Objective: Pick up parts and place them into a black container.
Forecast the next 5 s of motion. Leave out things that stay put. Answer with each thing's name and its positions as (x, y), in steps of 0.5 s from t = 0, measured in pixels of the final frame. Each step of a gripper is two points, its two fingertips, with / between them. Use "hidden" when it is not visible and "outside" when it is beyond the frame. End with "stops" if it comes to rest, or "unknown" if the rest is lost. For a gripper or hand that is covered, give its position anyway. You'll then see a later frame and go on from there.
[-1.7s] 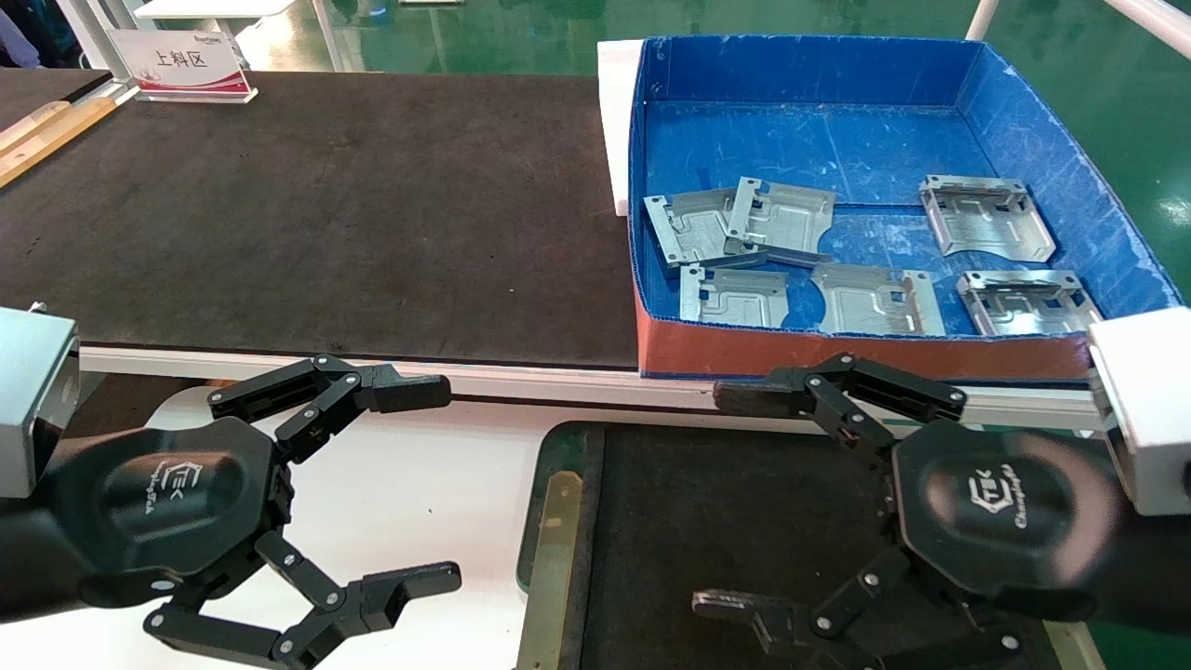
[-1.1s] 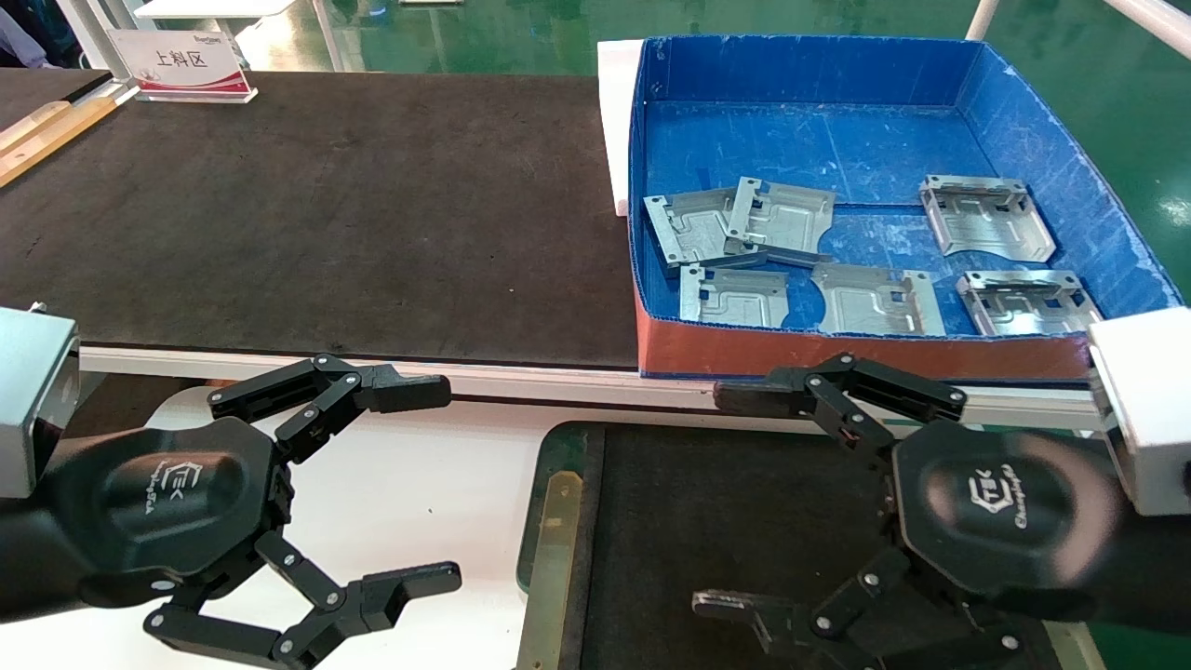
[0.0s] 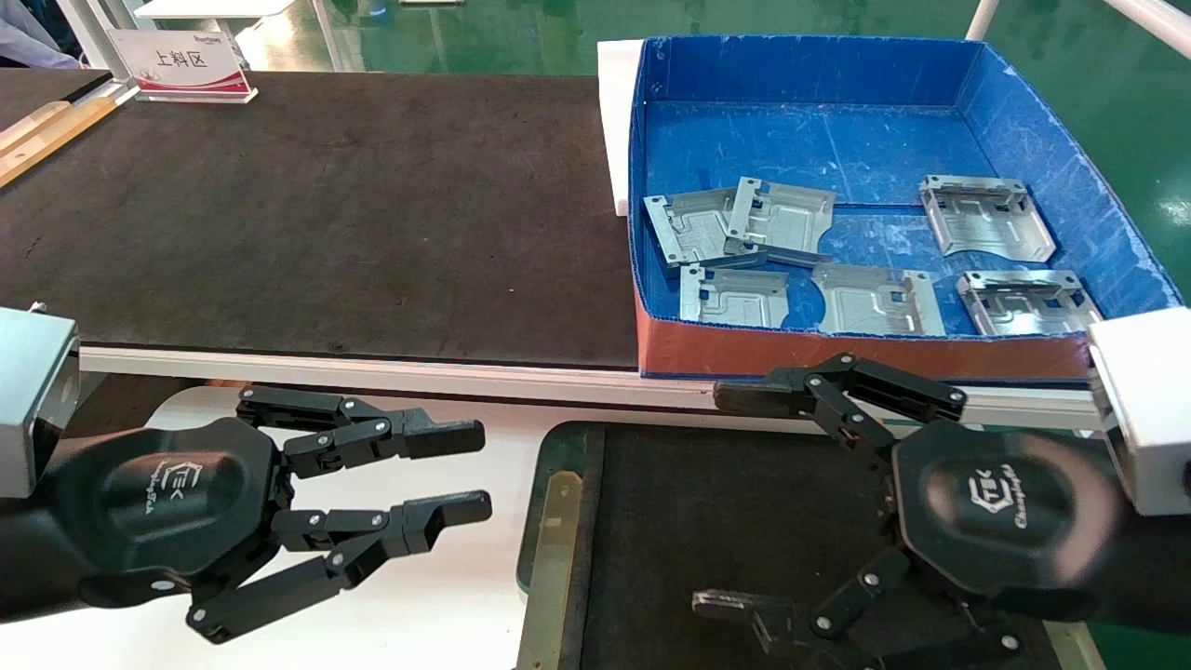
robot's left gripper: (444, 502)/(440, 429) (449, 474)/(448, 453) (449, 467)/(449, 459) (449, 475)/(448, 452) (443, 504)/(440, 428) (426, 539)/(423, 404) (417, 551)/(415, 397) stops
robot's right gripper: (729, 591)/(735, 428) (729, 591)/(735, 428) (729, 591)/(735, 428) (727, 591)/(734, 430) (720, 503)/(741, 378) (744, 341)/(780, 258) (786, 240)/(832, 173) (833, 195)/(887, 136) (884, 182)/(946, 138) (925, 174)/(995, 147) (927, 191)/(996, 185)

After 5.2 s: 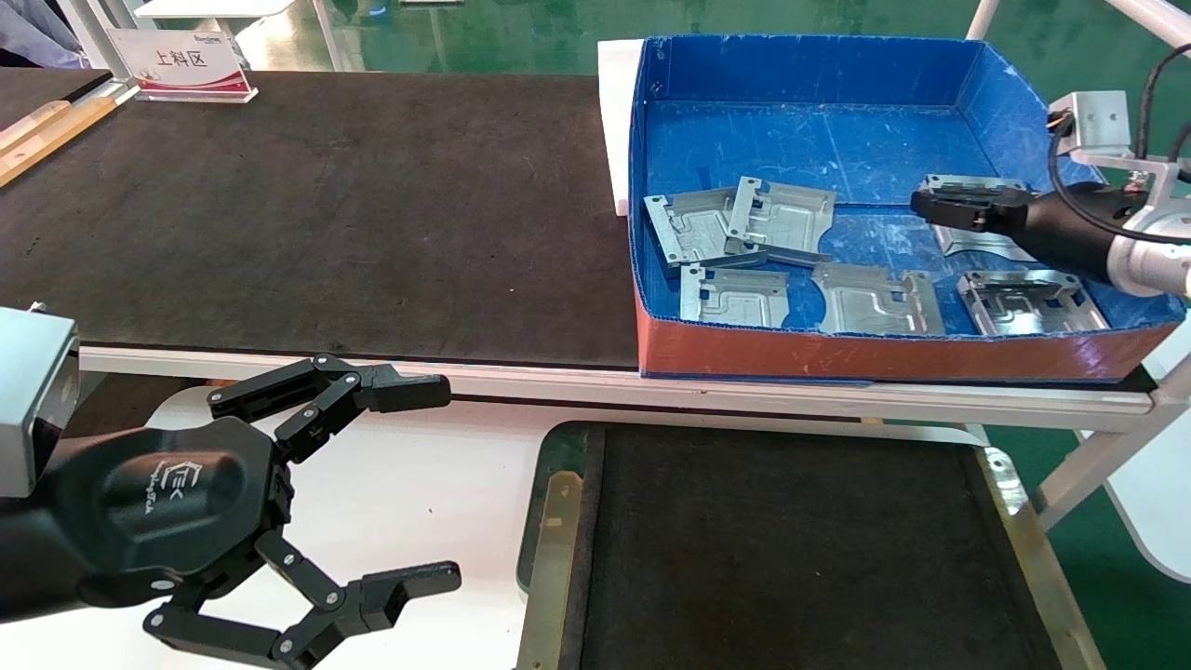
stamped metal plate: (986, 218) (986, 218) (986, 218) (986, 218) (984, 210) (981, 196) (977, 182) (921, 162) (871, 179) (788, 287) (724, 489)
robot's right gripper: (923, 198)/(990, 195) (914, 215)/(980, 211) (913, 219)/(974, 215) (919, 220)/(960, 217) (930, 219)/(945, 218) (933, 217)/(937, 216) (929, 181)/(932, 181) (886, 171)/(889, 170) (845, 204)/(848, 201) (776, 328)/(777, 324) (726, 557)/(726, 551)

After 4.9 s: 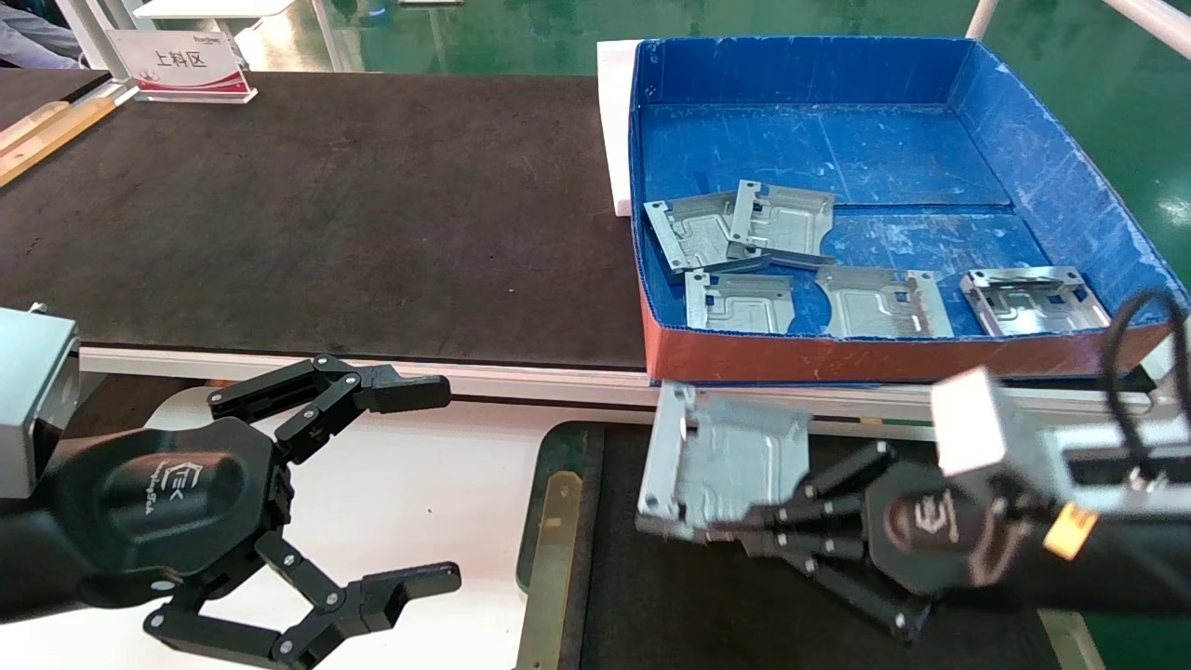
stamped metal plate: (724, 467) (722, 575) (706, 548) (690, 522) (674, 495) (656, 499) (650, 504) stops
robot's right gripper: (728, 520)/(729, 514) (720, 628)/(720, 623) (693, 615)/(693, 610) (672, 572)/(672, 568) (662, 547)/(662, 543) (645, 551)/(646, 548) (637, 551)/(638, 547) (649, 538)/(651, 520) (677, 508)/(679, 452) (707, 436)/(715, 331) (721, 421)/(732, 302)

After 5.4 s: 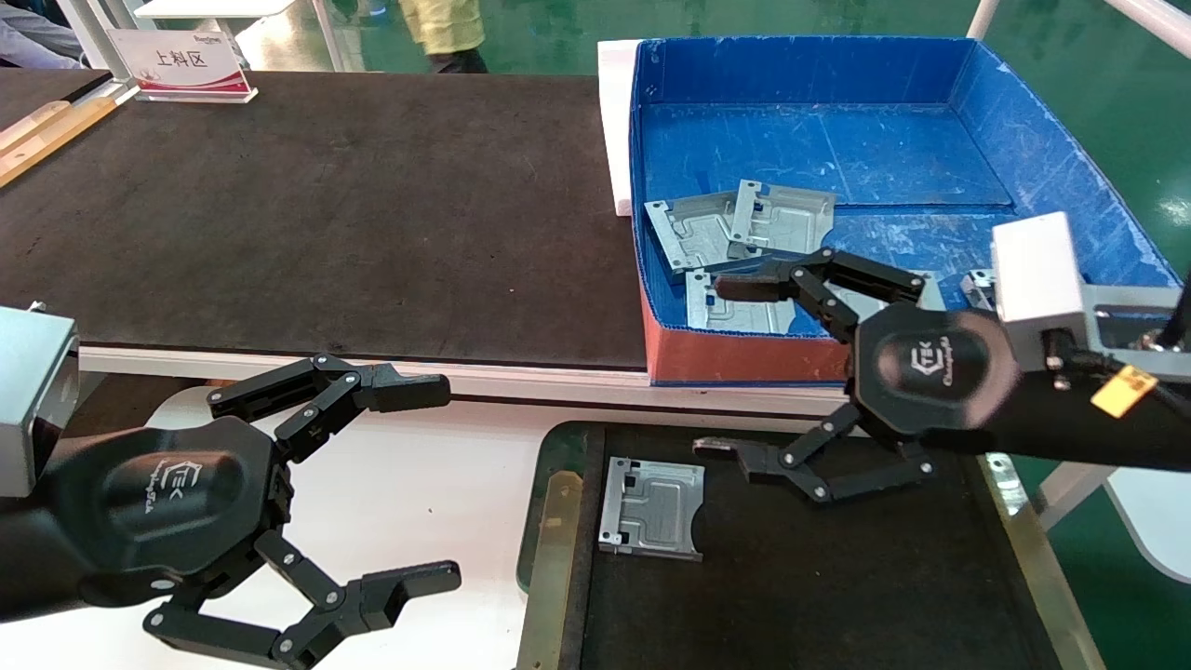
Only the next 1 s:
robot's right gripper: (717, 442)/(729, 320) (717, 478)/(728, 347) (721, 521)/(731, 379)

